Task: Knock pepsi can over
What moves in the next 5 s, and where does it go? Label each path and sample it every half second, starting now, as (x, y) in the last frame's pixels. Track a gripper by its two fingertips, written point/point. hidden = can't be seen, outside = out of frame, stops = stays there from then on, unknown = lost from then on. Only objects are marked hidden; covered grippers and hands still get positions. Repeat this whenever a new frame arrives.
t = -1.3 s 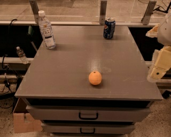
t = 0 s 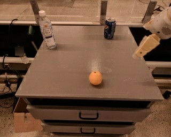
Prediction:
blue Pepsi can: (109, 28) (109, 28) (109, 28) (109, 28) (109, 28) (109, 28) (109, 28) (108, 29) (107, 32) (109, 33) (112, 33)
robot gripper: (135, 57)/(143, 26) (122, 44)/(133, 23) (116, 39)/(127, 23) (111, 38)/(121, 24) (104, 36)/(112, 24) (100, 34)/(108, 23) (101, 32)/(106, 24) (103, 31)/(105, 26) (103, 36)/(104, 30) (106, 37)/(107, 31) (109, 39)/(109, 32)

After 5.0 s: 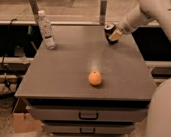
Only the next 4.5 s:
blue Pepsi can: (112, 33) (114, 31) (117, 29) (119, 29) (119, 33) (118, 37) (118, 43) (108, 45) (104, 45) (103, 44)
robot gripper: (109, 39)/(109, 32) (112, 37)/(112, 30) (115, 36)/(114, 28) (118, 36)/(116, 28) (119, 40)/(116, 31) (118, 44)/(115, 35) (118, 50)/(115, 40) (121, 54)/(114, 29) (124, 54)/(119, 25) (125, 52)/(125, 25)

